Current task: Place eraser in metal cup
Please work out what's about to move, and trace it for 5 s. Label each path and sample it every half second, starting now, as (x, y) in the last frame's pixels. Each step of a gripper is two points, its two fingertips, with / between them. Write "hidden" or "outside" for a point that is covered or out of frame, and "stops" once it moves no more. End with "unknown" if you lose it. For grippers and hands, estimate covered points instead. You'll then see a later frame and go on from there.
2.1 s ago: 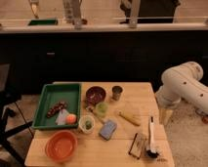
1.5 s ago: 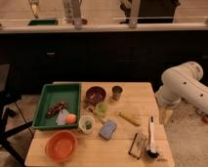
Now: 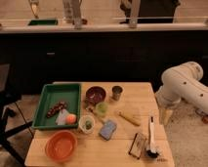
robot's right gripper: (162, 123)/(155, 97) (162, 123)/(155, 97) (162, 123)/(155, 97) (162, 123)/(155, 97) (160, 125)/(153, 101) (158, 127)/(151, 103) (157, 131)/(149, 107) (156, 136)/(147, 113) (152, 141)/(143, 117) (149, 144)/(139, 121) (147, 147)/(136, 124)

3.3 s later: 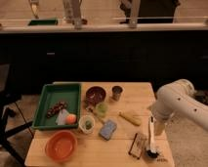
robot's right gripper: (156, 134)/(148, 110) (154, 138)/(144, 115) (151, 143)/(141, 119) (148, 146)/(138, 123) (145, 149)/(134, 126) (144, 151)/(133, 128) (144, 153)/(133, 131) (141, 149)/(135, 138) (139, 145)/(138, 143) (139, 145)/(139, 144) (140, 144)/(140, 142)

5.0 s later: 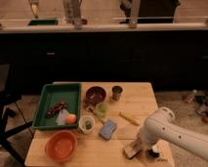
rectangular board eraser: (135, 148) (132, 145) (129, 141) (126, 137) (124, 133) (121, 130) (118, 126) (115, 122) (113, 118) (110, 115) (107, 111)
robot's right gripper: (140, 144)/(140, 142) (142, 139)/(141, 138) (140, 134)/(139, 133) (137, 130)/(136, 129) (133, 125)/(132, 124) (128, 121)/(128, 120) (124, 117)/(123, 115) (121, 114)/(121, 113) (119, 110)/(119, 109) (118, 107)/(117, 106) (113, 104)/(112, 103)

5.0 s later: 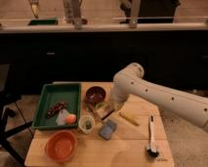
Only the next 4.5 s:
rectangular board eraser: (107, 111) (105, 109) (104, 107) (102, 106) (100, 104) (99, 102) (97, 101) (97, 99) (98, 96) (99, 95)
robot's right gripper: (113, 104)/(112, 103) (111, 102)/(110, 101) (109, 99)/(108, 98) (105, 98)/(104, 97) (102, 96)/(101, 95) (101, 96)/(100, 95) (101, 96)/(100, 95) (101, 96)/(100, 95) (102, 92)/(102, 91) (105, 88)/(105, 87)

